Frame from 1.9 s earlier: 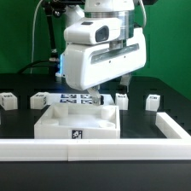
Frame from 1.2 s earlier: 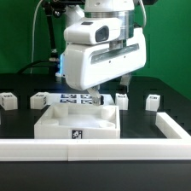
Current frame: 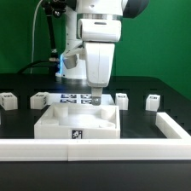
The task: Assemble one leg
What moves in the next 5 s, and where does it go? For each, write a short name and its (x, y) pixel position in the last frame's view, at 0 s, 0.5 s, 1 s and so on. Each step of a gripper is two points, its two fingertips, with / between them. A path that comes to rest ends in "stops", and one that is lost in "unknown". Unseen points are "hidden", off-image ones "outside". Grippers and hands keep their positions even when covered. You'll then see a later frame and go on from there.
white square tabletop: (81, 121) (81, 121) (81, 121) (81, 121) (81, 120) (81, 120) (88, 120) (98, 122) (109, 124) (116, 125) (121, 126)
gripper: (95, 104)/(94, 96) (95, 106)/(95, 98) (94, 104)/(94, 96) (92, 114)/(93, 105) (92, 114)/(94, 107) (93, 111)/(93, 110) (93, 111)/(93, 110) (108, 114)/(107, 113) (114, 115)/(113, 114) (123, 116)/(122, 115) (129, 117)/(129, 116)

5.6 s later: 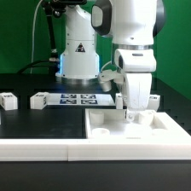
gripper: (129, 119)/(127, 114) (131, 122)/(125, 112) (132, 108)/(131, 101) (130, 105)/(132, 98) (119, 102)/(136, 97) (119, 102)/(142, 98) (131, 98)/(157, 98) (133, 99)/(158, 100) (133, 96)/(159, 98) (132, 97)/(157, 99) (137, 98)/(161, 101)

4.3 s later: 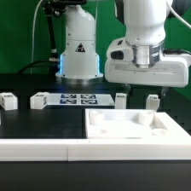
white table leg with tags: (152, 102) (152, 102) (152, 102) (152, 102) (151, 102) (151, 101) (152, 94) (152, 88) (150, 84) (149, 82) (160, 80)
gripper: (133, 96)/(158, 97) (133, 98)/(157, 101) (139, 98)/(164, 100) (140, 100)/(164, 103) (143, 101)/(161, 103) (147, 101)/(157, 102) (146, 89)/(157, 90) (148, 85)/(160, 86) (141, 78)/(153, 78) (144, 78)/(156, 77) (154, 70)/(167, 69)

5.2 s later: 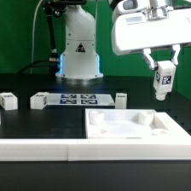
white square tabletop: (127, 127) (127, 127) (127, 127) (127, 127) (127, 127) (127, 127) (127, 127) (124, 127) (121, 126) stops
white table leg with tags: (164, 79) (161, 85) (164, 83) (161, 88) (163, 91) (163, 97) (164, 107) (164, 112) (158, 113) stops
gripper: (158, 70)/(170, 68) (155, 74)/(167, 72) (158, 71)/(170, 70) (155, 76)/(168, 75) (156, 77)/(169, 77) (156, 84)/(170, 83) (159, 95)/(172, 94) (157, 100)/(171, 99) (152, 100)/(166, 99) (143, 102)/(173, 100) (143, 99)/(173, 98)

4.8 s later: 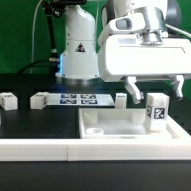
white square tabletop: (121, 127) (121, 127) (121, 127) (121, 127) (121, 127) (120, 126) (120, 126) (124, 126) (127, 126) stops
white table leg with tags: (157, 114) (157, 114) (157, 114) (157, 114) (156, 114) (154, 114) (153, 113) (158, 113) (162, 114) stops
gripper: (143, 102)/(173, 100) (143, 94)/(174, 93) (143, 100)/(173, 97) (143, 103)/(173, 97) (137, 103)/(169, 97) (146, 103)/(163, 100) (149, 102)/(164, 100) (153, 102)/(169, 102) (153, 101)/(168, 103) (148, 101)/(180, 103) (152, 102)/(188, 100)

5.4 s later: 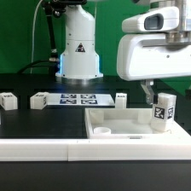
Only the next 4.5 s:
gripper: (155, 103)/(186, 100) (150, 107)/(175, 101) (157, 105)/(168, 103) (156, 105)/(172, 104) (156, 105)/(172, 106) (158, 105)/(171, 107) (149, 103)/(185, 105) (148, 105)/(184, 103) (149, 106)/(179, 102) (157, 105)/(171, 103)

